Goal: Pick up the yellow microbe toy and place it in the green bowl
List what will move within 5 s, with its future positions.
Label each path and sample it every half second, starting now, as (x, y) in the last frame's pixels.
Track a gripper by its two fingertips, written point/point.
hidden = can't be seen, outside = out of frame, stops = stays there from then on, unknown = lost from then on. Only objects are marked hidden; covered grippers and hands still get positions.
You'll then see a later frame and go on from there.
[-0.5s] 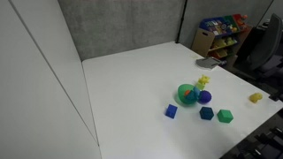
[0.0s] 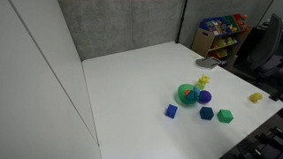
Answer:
gripper: outside outside/(273, 68) (261, 69)/(254, 82) (244, 70)/(235, 79) (238, 66)/(227, 72) (232, 62)/(219, 65) (223, 64)/(210, 66) (220, 62)/(207, 64) (218, 62)/(206, 63) (216, 63)/(203, 63) (219, 70)/(206, 71)

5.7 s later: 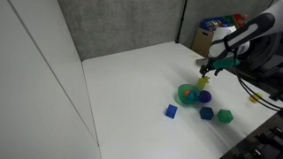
yellow microbe toy: (204, 80) (204, 80) (204, 80) (202, 78) (197, 73) (193, 80) (191, 85) (189, 87) stops
gripper: (215, 76)/(203, 78) (213, 76)/(202, 79) (210, 79)/(202, 82) (206, 77)/(201, 78) (200, 73)/(196, 75) (196, 79)/(192, 80) (195, 85)/(191, 86) (198, 83)/(188, 87) (201, 77)/(190, 81) (211, 63)/(198, 65) (224, 53)/(210, 54)

